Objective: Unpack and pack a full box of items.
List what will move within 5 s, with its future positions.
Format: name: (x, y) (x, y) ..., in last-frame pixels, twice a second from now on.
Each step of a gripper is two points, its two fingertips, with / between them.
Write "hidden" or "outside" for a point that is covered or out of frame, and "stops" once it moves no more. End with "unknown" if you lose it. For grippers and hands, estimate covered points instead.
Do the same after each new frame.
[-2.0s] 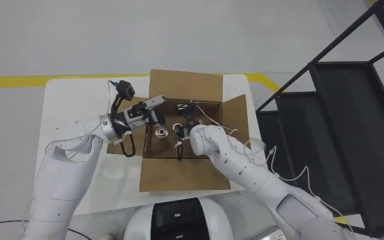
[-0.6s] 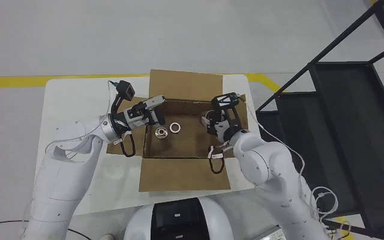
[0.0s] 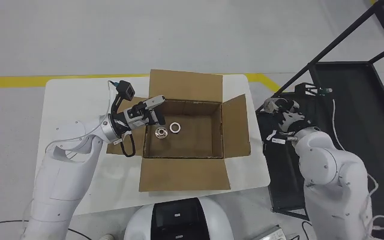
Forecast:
hollow metal cylinder: (271, 106) (266, 125) (255, 141) (258, 137) (260, 135) hidden hidden (249, 150) stops
robot's left gripper: (166, 116)/(162, 97) (166, 116)/(162, 97) (166, 116)/(162, 97) (166, 116)/(162, 97) (166, 116)/(162, 97) (166, 116)/(162, 97) (166, 116)/(162, 97) (166, 116)/(162, 97) (167, 116)/(164, 98) (172, 130)/(182, 113) (157, 128)/(178, 117)
robot's right gripper: (270, 103)/(283, 105) (251, 128)/(262, 130) (243, 136)/(254, 138) (257, 133)/(268, 136) (254, 125)/(265, 129) (251, 142)/(262, 145) (248, 146)/(259, 149) (244, 144)/(261, 151) (260, 136)/(292, 152) (260, 118)/(298, 129) (252, 115)/(292, 123)

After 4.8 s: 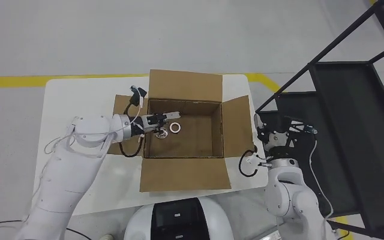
open cardboard box: (183, 130) (183, 130) (178, 130) (172, 130) (168, 130) stops
silver metal ring: (175, 128) (175, 128) (172, 128) (167, 128) (163, 128) stops
round metal flange: (161, 133) (161, 133) (158, 133) (153, 132) (149, 132) stops
robot's left gripper: (162, 127)/(179, 114) (156, 131)/(178, 120) (154, 128)/(178, 117) (145, 126)/(169, 115) (143, 127)/(165, 113) (144, 99)/(133, 77) (144, 100)/(134, 77) (144, 100)/(134, 77) (144, 100)/(134, 77) (141, 97)/(131, 72) (123, 82)/(107, 51)
robot's right gripper: (252, 115)/(292, 123) (252, 115)/(292, 123) (252, 115)/(292, 123) (252, 115)/(292, 123) (252, 115)/(292, 123) (252, 115)/(292, 123) (228, 106)/(271, 107) (184, 129)/(220, 115) (168, 140)/(199, 129) stops

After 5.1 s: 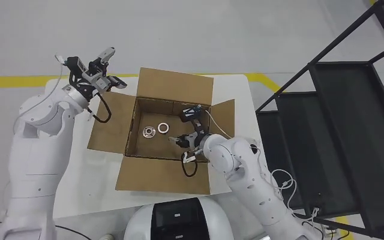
robot's left gripper: (125, 79)/(111, 48) (130, 83)/(127, 50) (126, 88)/(129, 57) (123, 99)/(128, 67) (128, 89)/(129, 58) (129, 91)/(135, 61) (126, 98)/(133, 68) (124, 95)/(124, 62) (140, 83)/(127, 51) (141, 85)/(129, 54) (141, 85)/(129, 54)
robot's right gripper: (167, 140)/(197, 129) (167, 140)/(197, 129) (167, 140)/(197, 129) (167, 140)/(197, 129) (167, 140)/(197, 129) (167, 140)/(197, 129) (167, 140)/(197, 129) (167, 140)/(197, 129) (167, 140)/(197, 129) (165, 141)/(195, 130) (160, 152)/(189, 140)

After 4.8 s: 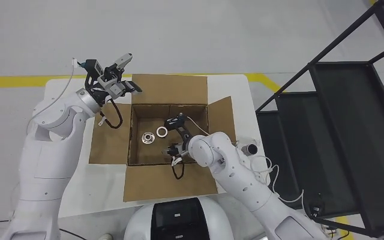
robot's right gripper: (161, 153)/(189, 140) (160, 152)/(189, 140) (160, 152)/(189, 140) (160, 152)/(189, 140) (152, 150)/(181, 139) (147, 139)/(175, 131) (153, 136)/(175, 130) (158, 132)/(170, 130) (160, 133)/(170, 131) (163, 132)/(164, 132) (163, 132)/(164, 132)

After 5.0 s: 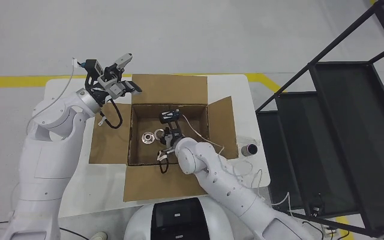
silver metal ring: (160, 134) (172, 135) (183, 135) (200, 129) (259, 124) (247, 155) (249, 164) (252, 163) (253, 163) (253, 163) hidden
robot's right gripper: (163, 132)/(164, 132) (183, 132)/(184, 132) (185, 132)/(186, 132) (197, 126)/(197, 126) (268, 122)/(268, 122) (250, 155)/(251, 155) (251, 163)/(252, 163) (255, 161)/(255, 161) (253, 154)/(281, 160) (241, 131)/(257, 135) (196, 147)/(213, 137)

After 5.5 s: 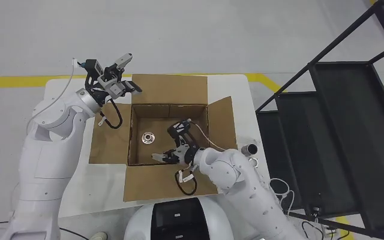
round metal flange: (148, 138) (148, 138) (148, 138) hidden (147, 137) (147, 137) (147, 137) (147, 137) (147, 137) (151, 136) (157, 136)
robot's right gripper: (151, 158)/(177, 140) (146, 151)/(174, 135) (143, 152)/(170, 135) (128, 151)/(150, 125) (125, 150)/(145, 123) (137, 150)/(155, 121) (140, 140)/(148, 127) (141, 142)/(150, 128) (142, 139)/(146, 132) (145, 135)/(147, 132) (154, 133)/(157, 129)

